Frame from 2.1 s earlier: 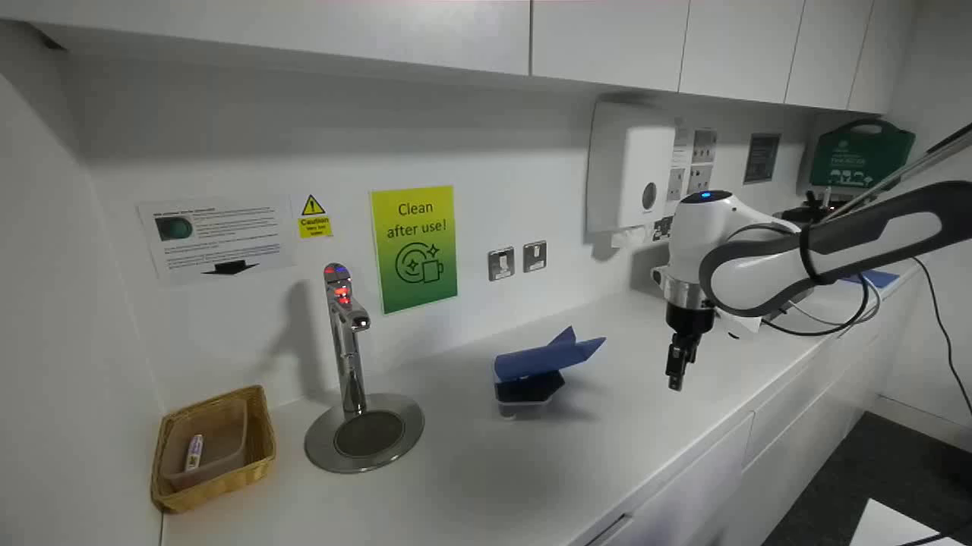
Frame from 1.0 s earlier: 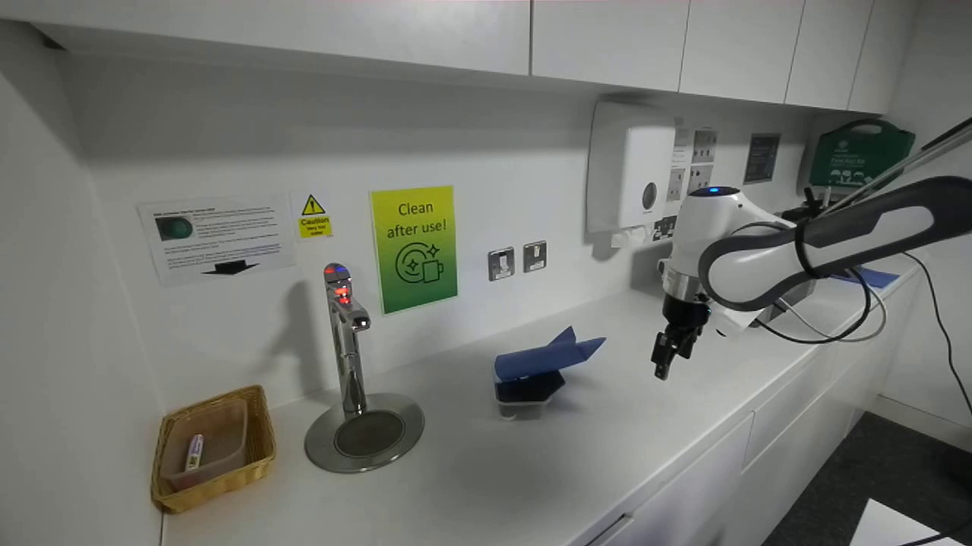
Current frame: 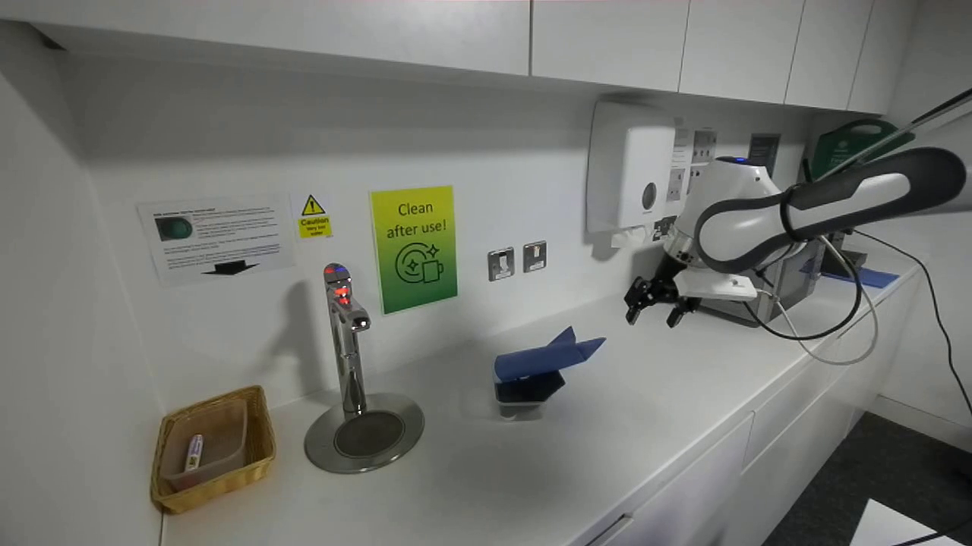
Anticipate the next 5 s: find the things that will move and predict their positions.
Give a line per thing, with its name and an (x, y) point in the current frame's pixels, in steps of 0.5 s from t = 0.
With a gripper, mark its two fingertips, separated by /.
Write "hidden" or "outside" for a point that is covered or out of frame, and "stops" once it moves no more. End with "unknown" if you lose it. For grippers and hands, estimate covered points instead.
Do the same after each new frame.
blue cloth: (547, 356) (547, 356) (547, 356) (547, 356) (547, 356) (547, 356) (547, 356) (546, 356) (542, 355) (545, 348) (557, 331)
dark green scouring pad: (530, 385) (530, 385) (530, 385) (530, 385) (530, 385) (530, 385) (530, 385) (530, 385) (530, 384) (536, 378) (548, 366)
gripper: (667, 324)/(630, 322) (653, 326)/(618, 323) (653, 327)/(618, 325) (634, 334)/(599, 325) (620, 339)/(587, 319) (617, 341)/(585, 319) (604, 346)/(572, 324) (589, 347)/(558, 326) (568, 352)/(553, 343) (565, 333)/(563, 333) (572, 311)/(571, 311)

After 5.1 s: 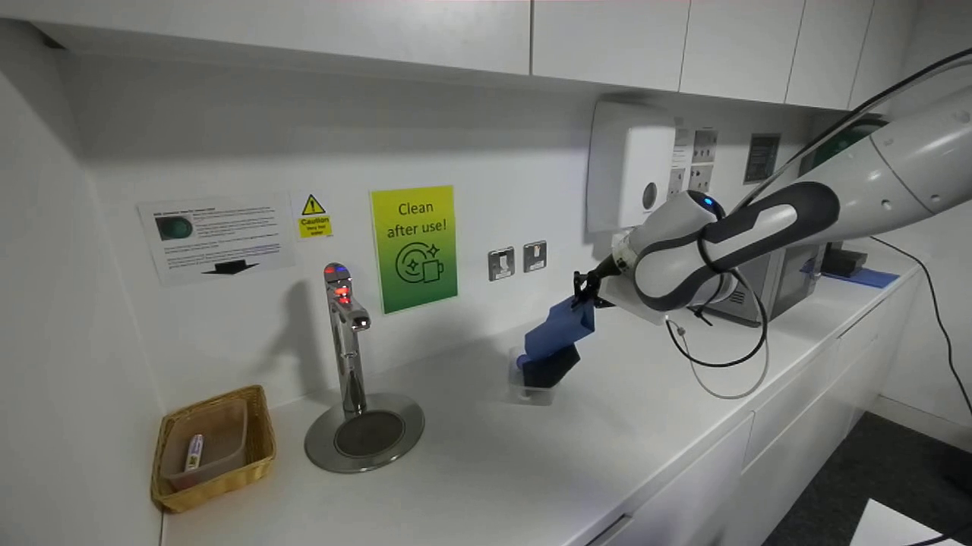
blue cloth: (559, 329) (578, 297) (597, 265) (635, 289) (653, 315) (659, 338) (646, 367) stops
dark green scouring pad: (550, 364) (569, 373) (588, 382) stops
gripper: (573, 309)/(572, 308) (582, 271)/(581, 270) (605, 245)/(603, 245) (650, 263)/(648, 263) (667, 298)/(666, 298) (686, 316)/(663, 311) (691, 331)/(652, 325) (649, 345)/(613, 338) (600, 380)/(567, 366) (587, 361)/(556, 344) (594, 359)/(563, 341)

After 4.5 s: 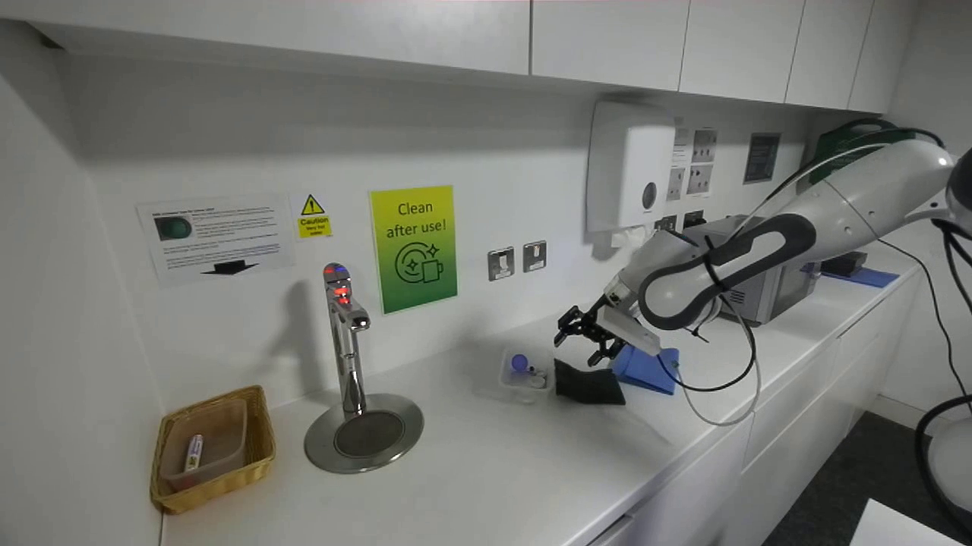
gripper: (586, 363)/(555, 346) (593, 359)/(563, 340) (602, 357)/(570, 341) (612, 368)/(578, 355) (610, 369)/(576, 361) (597, 369)/(563, 364) (595, 375)/(560, 370) (596, 378)/(561, 375) (598, 385)/(563, 384) (588, 383)/(554, 383) (580, 386)/(546, 386)

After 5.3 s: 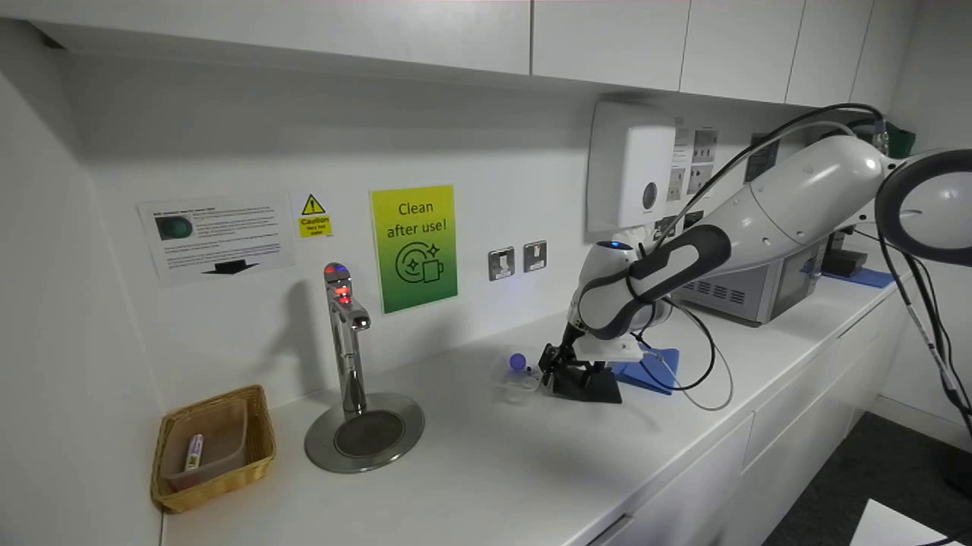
dark green scouring pad: (585, 384) (583, 381) (589, 375) (595, 369) (594, 346) (571, 337) (555, 336) (542, 340) (531, 347) (521, 355) (513, 360)
gripper: (580, 385)/(546, 385) (575, 384)/(552, 384) (565, 384)/(561, 384) (576, 366)/(573, 367) (578, 330)/(576, 331) (562, 316)/(559, 315) (539, 308)/(537, 307) (529, 314)/(526, 313) (520, 327)/(518, 326) (507, 328)/(505, 327) (504, 341)/(499, 339)

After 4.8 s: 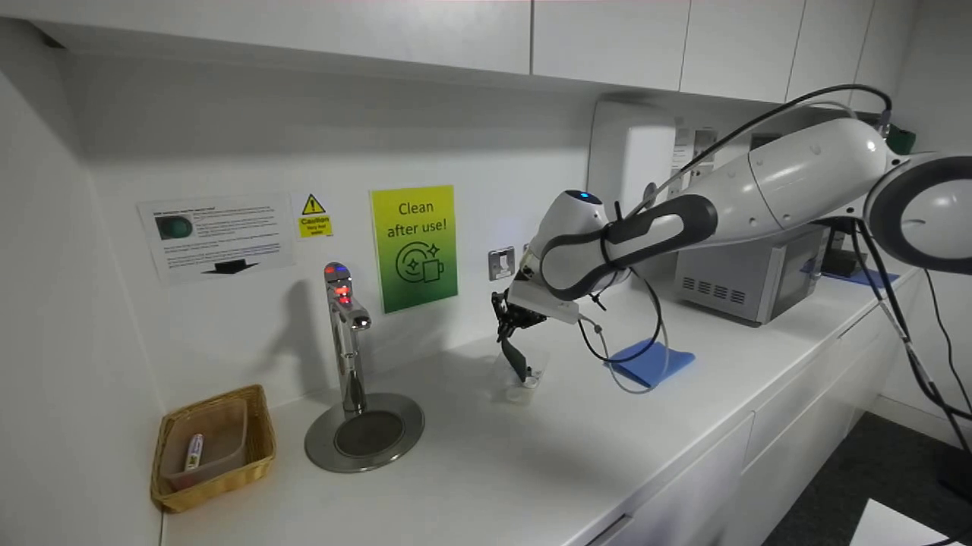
gripper: (503, 335)/(500, 334) (513, 336)/(496, 331) (530, 303)/(496, 295) (558, 296)/(522, 292) (621, 333)/(584, 337) (688, 343)/(651, 352) (681, 336)/(648, 345) (660, 348)/(629, 350) (666, 353)/(638, 353) (691, 355)/(661, 360) (690, 356)/(661, 361)

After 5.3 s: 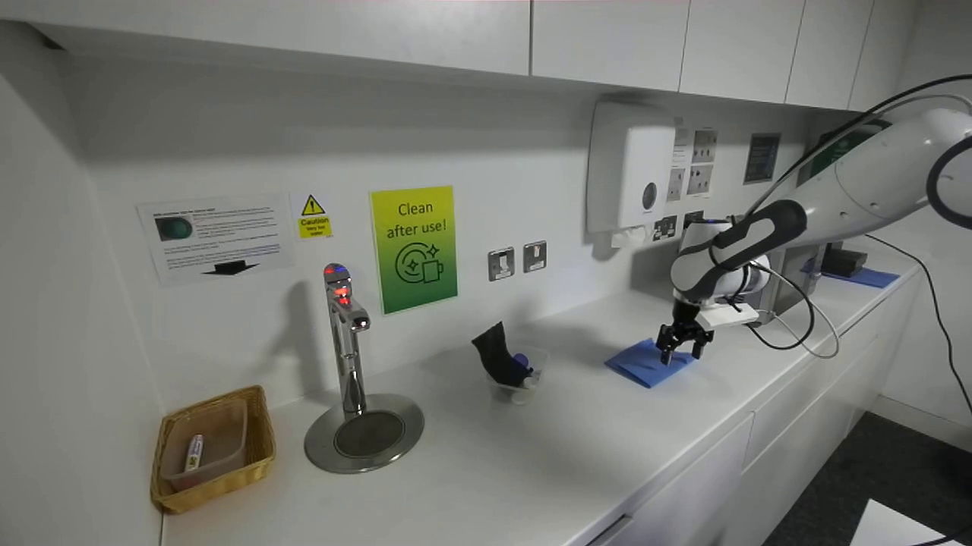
blue cloth: (650, 361) (650, 361) (650, 361) (649, 362) (646, 362) (633, 363) (617, 364) stops
gripper: (694, 356)/(666, 364) (685, 345)/(661, 353) (663, 354)/(650, 358) (656, 358)/(656, 358) (652, 361)/(651, 361) (640, 362)/(640, 362) (621, 364)/(620, 364) (613, 355)/(613, 355) (616, 349)/(615, 349) (608, 348)/(608, 349) (597, 356)/(597, 356)

